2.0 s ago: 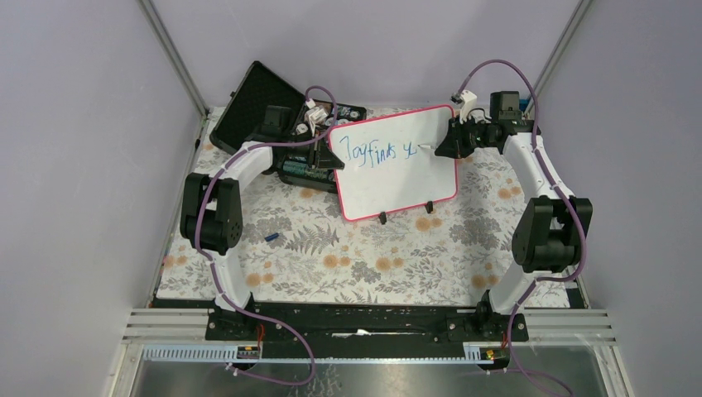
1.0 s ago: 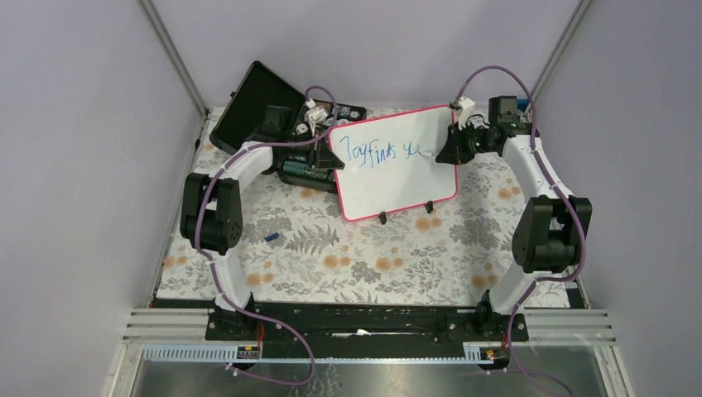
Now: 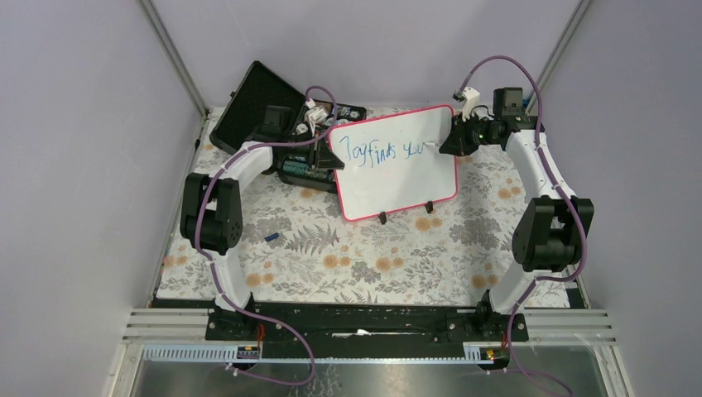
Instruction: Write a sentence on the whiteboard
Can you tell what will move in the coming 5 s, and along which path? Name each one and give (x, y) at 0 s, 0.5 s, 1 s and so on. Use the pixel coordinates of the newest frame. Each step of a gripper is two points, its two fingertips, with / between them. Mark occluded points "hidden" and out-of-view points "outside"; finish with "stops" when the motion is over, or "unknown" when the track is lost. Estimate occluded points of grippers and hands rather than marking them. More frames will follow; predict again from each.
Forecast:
white marker pen: (437, 146) (438, 152) (440, 157) (429, 158) (417, 160) (403, 173) (388, 193) (382, 192) (382, 190) (383, 193) (383, 196)
robot's left gripper: (343, 165)/(344, 166) (343, 165)/(344, 166) (343, 165)/(344, 166) (342, 166)/(345, 169) (339, 173)/(343, 178) (335, 179)/(340, 183) (340, 175)/(344, 179) stops
robot's right gripper: (441, 150)/(442, 149) (440, 158)/(441, 157) (446, 160)/(447, 160) (443, 152)/(444, 151) (423, 159)/(424, 158) (399, 178)/(399, 177) (388, 199)/(389, 198) (385, 192)/(386, 191) (385, 191)/(386, 190) (387, 195)/(388, 194) (388, 199)/(388, 198)

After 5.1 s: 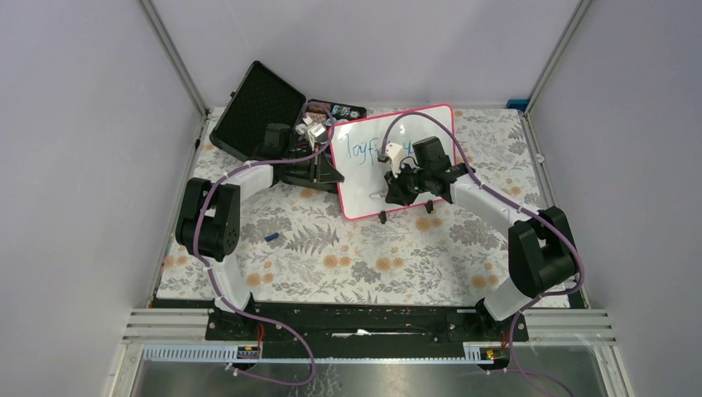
white marker pen: (383, 197) (382, 185) (382, 189) (384, 194) (381, 188) (383, 187) (385, 188) (386, 193) (390, 190) stops
robot's right gripper: (387, 199)/(388, 198) (386, 189)/(387, 187) (386, 191)/(387, 190) (388, 198)/(388, 197) (385, 190)/(386, 189) (388, 189)/(389, 188) (389, 190)/(390, 189) (391, 196)/(392, 195) (392, 190)/(393, 189) (398, 188)/(399, 187) (398, 192)/(399, 191)

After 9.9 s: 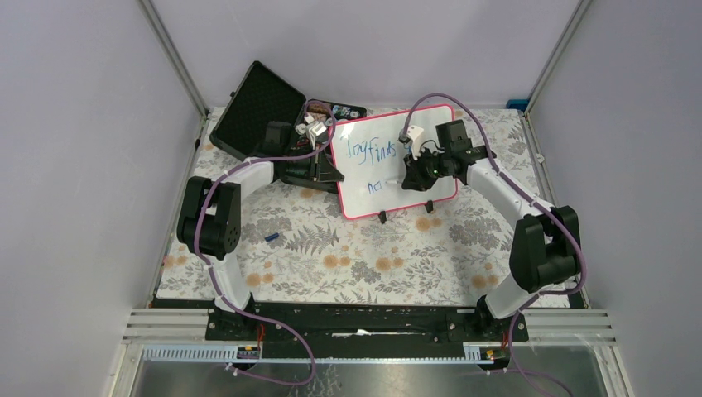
white marker pen: (399, 182) (399, 186) (401, 190) (402, 187) (403, 183) (406, 192) (410, 182) (411, 180) (416, 194) stops
robot's right gripper: (403, 186)/(404, 185) (404, 188)/(405, 187) (405, 193)/(406, 192) (406, 191)/(407, 190) (408, 186)/(409, 185) (410, 195)/(411, 194) (415, 186)/(416, 185) (415, 183)/(416, 182) (421, 198)/(422, 197) (422, 196)/(423, 195) (420, 191)/(421, 190)

